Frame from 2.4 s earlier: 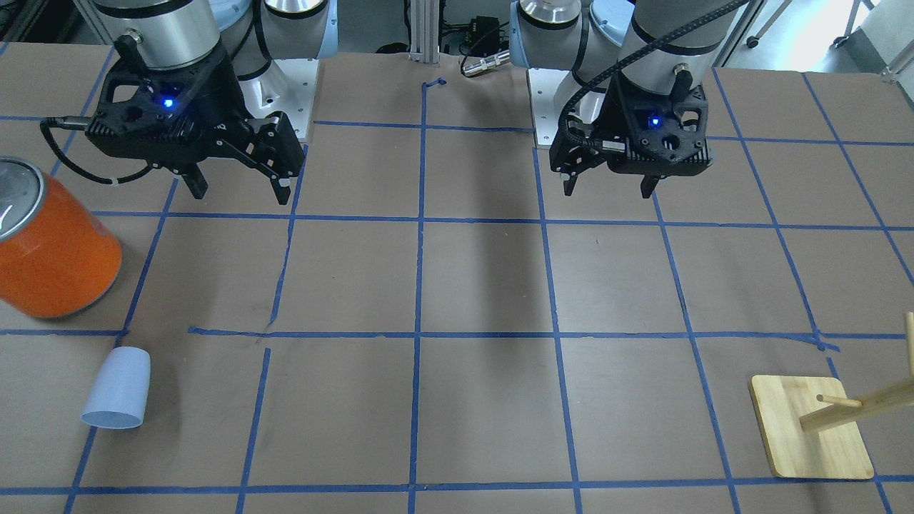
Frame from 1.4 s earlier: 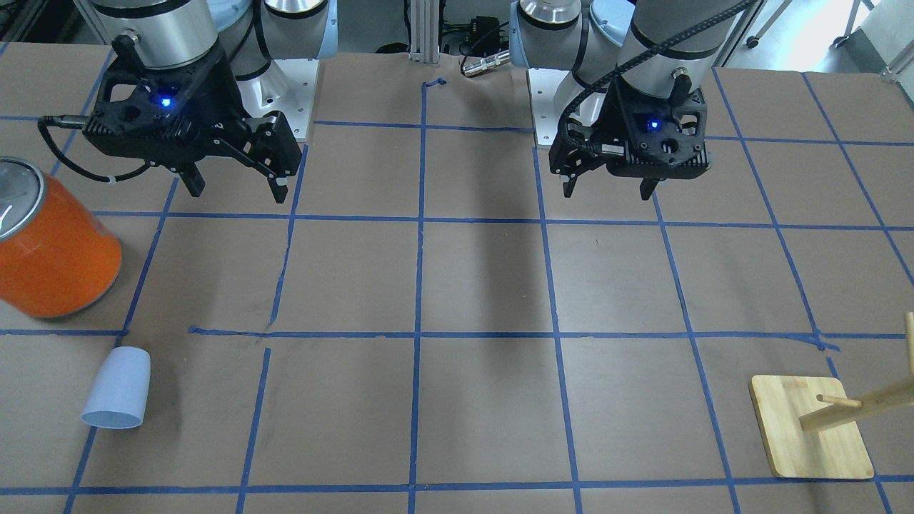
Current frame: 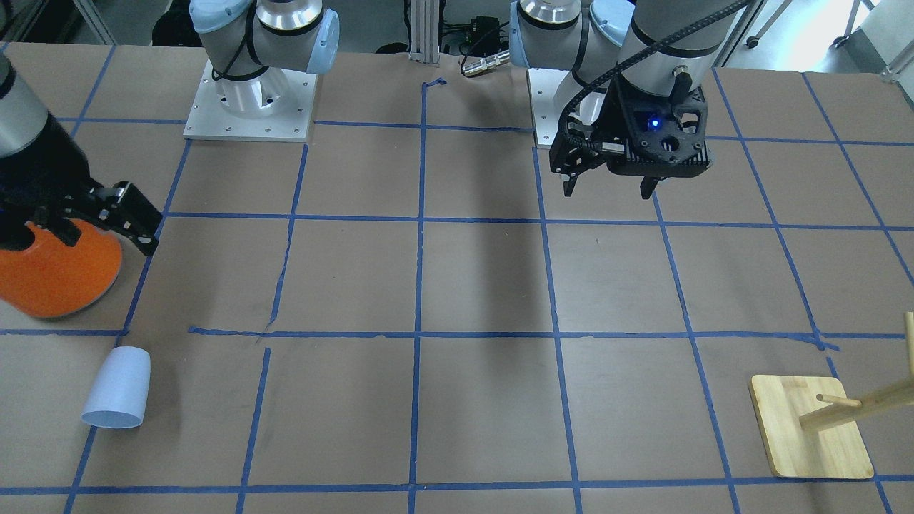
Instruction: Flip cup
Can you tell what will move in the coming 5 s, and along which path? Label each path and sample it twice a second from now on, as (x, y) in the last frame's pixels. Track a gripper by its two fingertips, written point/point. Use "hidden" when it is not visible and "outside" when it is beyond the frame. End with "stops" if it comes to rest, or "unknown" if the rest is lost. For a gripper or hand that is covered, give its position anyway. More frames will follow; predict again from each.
light blue cup: (117, 388) (117, 388) (117, 388) (116, 388) (115, 391) (169, 386) (271, 374) (374, 362) (436, 352) (451, 344) (454, 345)
robot's right gripper: (152, 249)/(79, 241) (108, 323)/(41, 325) (128, 364)/(67, 370) (144, 382)/(88, 388) (149, 389)/(99, 395) (167, 387)/(117, 399) (301, 366)/(254, 395) (415, 349)/(382, 384) (450, 325)/(439, 365) (452, 326)/(455, 366) (449, 326)/(453, 366)

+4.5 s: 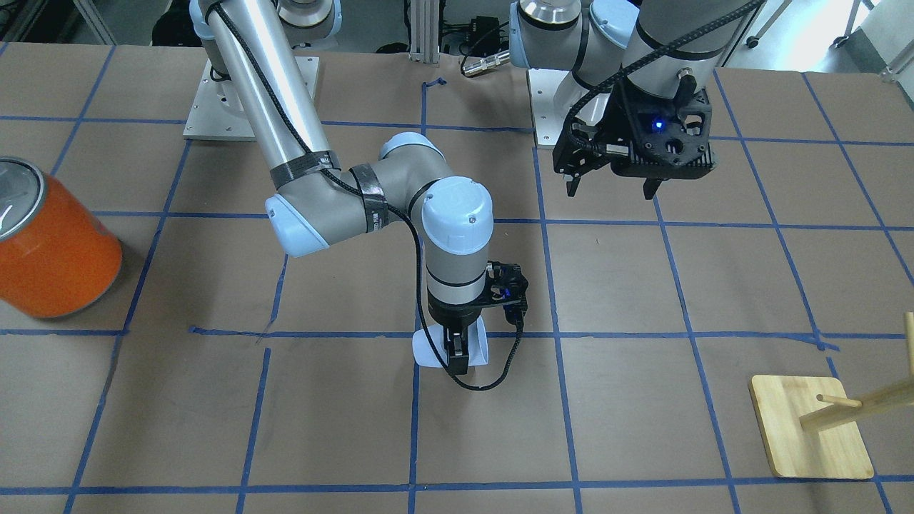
robot's left gripper: (642, 195)/(572, 193) (642, 196)/(572, 194) (641, 197)/(571, 195) (633, 202)/(565, 198) (602, 228)/(548, 216) (544, 284)/(503, 268) (524, 326)/(489, 311) (508, 346)/(477, 333) (488, 343)/(462, 331) (466, 337)/(444, 328) (450, 340)/(446, 339)
robot's right gripper: (453, 326)/(456, 366) (449, 327)/(453, 367) (437, 300)/(438, 349) (381, 229)/(372, 284) (292, 120)/(263, 174) (260, 118)/(195, 155) (255, 132)/(172, 137) (247, 145)/(168, 137) stops

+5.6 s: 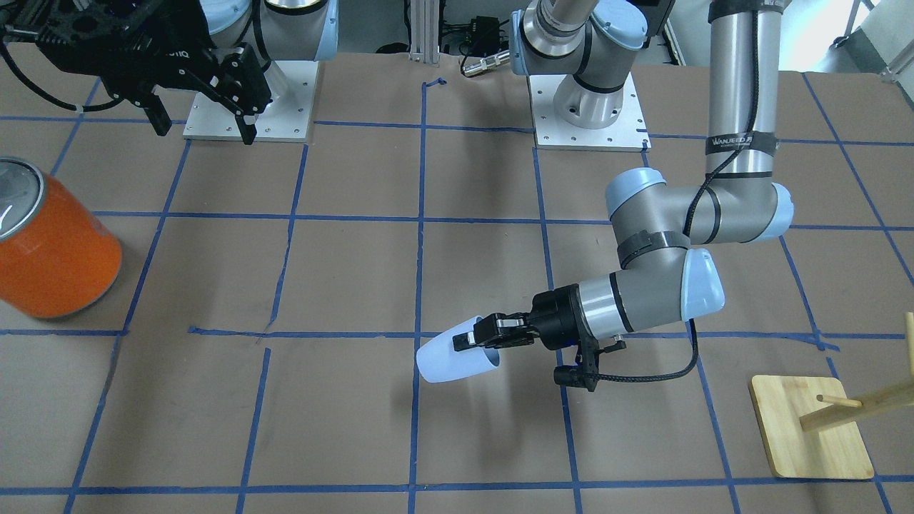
light blue cup: (457, 353) (543, 371) (628, 390) (653, 399) (658, 405) (663, 410) stops
robot's left gripper: (456, 346)/(455, 346) (521, 360)/(518, 360) (612, 374)/(609, 374) (649, 399)/(646, 398) (652, 399)/(648, 398) (656, 395)/(644, 392) (681, 348)/(623, 336) (650, 243)/(578, 231) (655, 159)/(580, 150) stops

